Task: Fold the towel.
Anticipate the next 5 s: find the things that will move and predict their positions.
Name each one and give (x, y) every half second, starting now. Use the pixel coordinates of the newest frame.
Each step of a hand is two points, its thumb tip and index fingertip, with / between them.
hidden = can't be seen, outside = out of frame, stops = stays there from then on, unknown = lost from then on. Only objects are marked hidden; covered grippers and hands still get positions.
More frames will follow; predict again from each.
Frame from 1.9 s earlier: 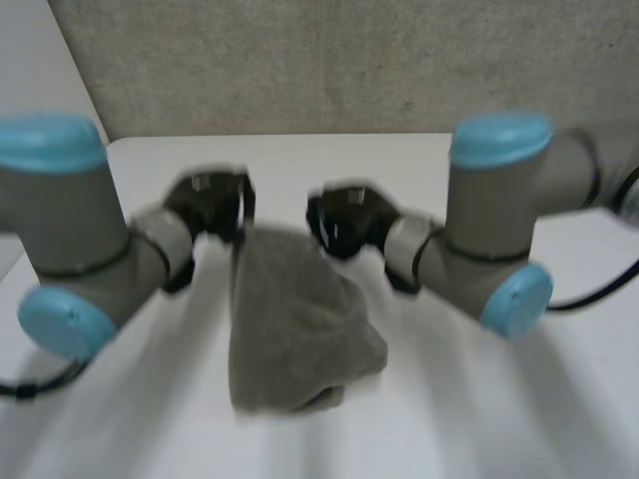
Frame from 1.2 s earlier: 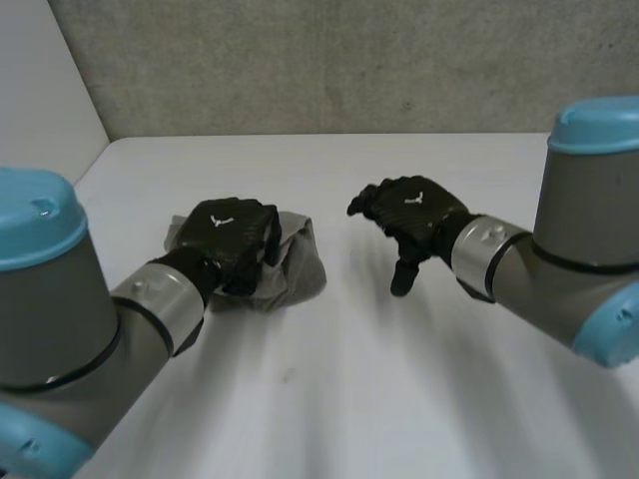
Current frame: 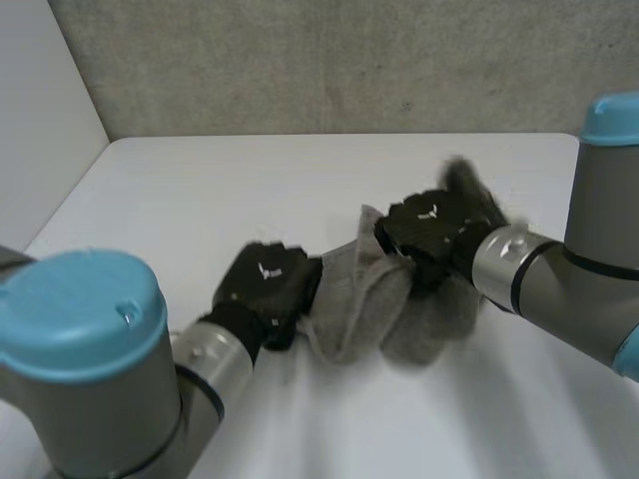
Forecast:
gray towel: (399, 284) (393, 191) (386, 98) (351, 237) (342, 282) (361, 266) (354, 284) (319, 65) (334, 289) (332, 295) (326, 256)
left robot hand: (290, 337)/(312, 304) outside outside (252, 329)/(280, 269) (252, 339)/(298, 250) (303, 374)/(321, 283) (270, 298)/(283, 271) (200, 52)/(212, 30) (240, 334)/(266, 286) (234, 359)/(263, 309) outside
right robot hand: (411, 282)/(384, 244) outside outside (424, 317)/(385, 285) (427, 277)/(392, 239) (419, 237)/(394, 203) (434, 317)/(393, 279) (394, 75)/(362, 42) (419, 338)/(363, 267) (406, 334)/(343, 283) (459, 248)/(406, 210)

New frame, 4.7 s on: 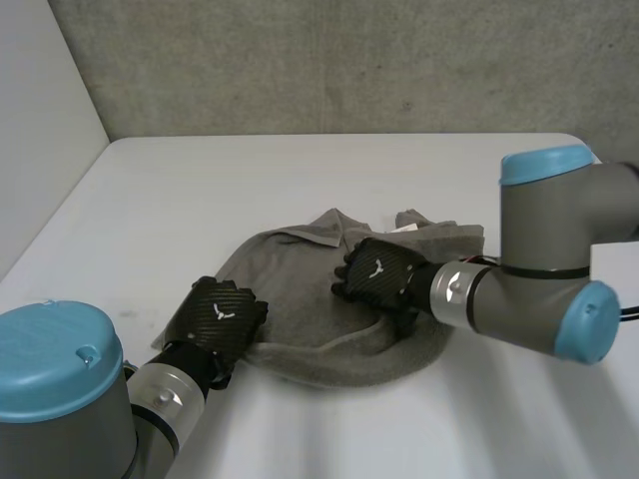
gray towel: (332, 297) (323, 229) (315, 160) (324, 136) (331, 166) (341, 244) (336, 234) (334, 234) (312, 189) (310, 149) (334, 259)
left robot hand: (232, 369)/(263, 318) outside outside outside (228, 311)/(251, 273) (230, 303)/(249, 267) (233, 288)/(246, 256) (195, 234)/(215, 196) (165, 185)/(188, 145) outside (192, 321)/(221, 281)
right robot hand: (401, 332)/(335, 289) (498, 192)/(452, 157) (594, 52)/(569, 25) outside (447, 324)/(416, 290) (450, 295)/(422, 261) (454, 247)/(431, 212) (491, 224)/(463, 187) (514, 205)/(480, 168) outside (473, 353)/(426, 301)

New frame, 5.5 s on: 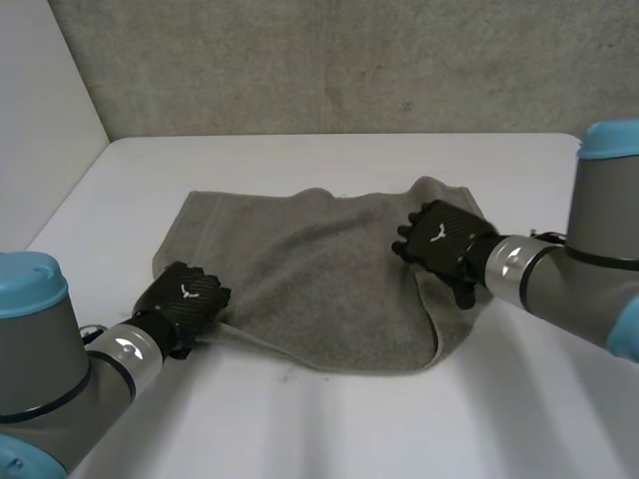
gray towel: (326, 275) (326, 275) (327, 273) (341, 274) (344, 277) (348, 273) (357, 275) (363, 293) (360, 290) (355, 283) (356, 278)
left robot hand: (192, 346)/(225, 302) (193, 345)/(228, 299) (195, 345)/(230, 299) (200, 345)/(232, 302) (200, 344)/(232, 301) (194, 336)/(222, 293) (175, 337)/(205, 295) (150, 365)/(199, 320) (160, 326)/(210, 278) (179, 270)/(225, 219) (194, 228)/(237, 172)
right robot hand: (465, 303)/(395, 247) (439, 296)/(395, 270) (458, 287)/(416, 261) (505, 296)/(474, 263) (502, 311)/(475, 275) (536, 283)/(521, 259) (599, 264)/(594, 244) (632, 314)/(627, 289) (615, 298)/(605, 256) (585, 264)/(570, 204) (562, 237)/(543, 164)

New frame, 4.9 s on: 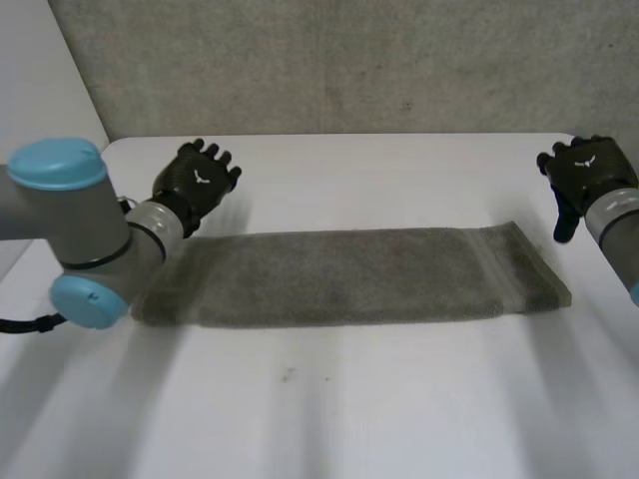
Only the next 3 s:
gray towel: (351, 276) (376, 283) (400, 289) (412, 295) (378, 297) (370, 297) (350, 298)
left robot hand: (195, 226)/(238, 172) (191, 240)/(233, 172) (187, 255)/(229, 173) (189, 267)/(232, 174) (216, 269)/(261, 174) (246, 284)/(287, 191) (239, 288)/(271, 191)
right robot hand: (561, 237)/(542, 163) (568, 233)/(549, 167) (574, 228)/(556, 171) (556, 234)/(535, 180) (438, 280)/(404, 205) (443, 292)/(412, 233) (348, 317)/(326, 283)

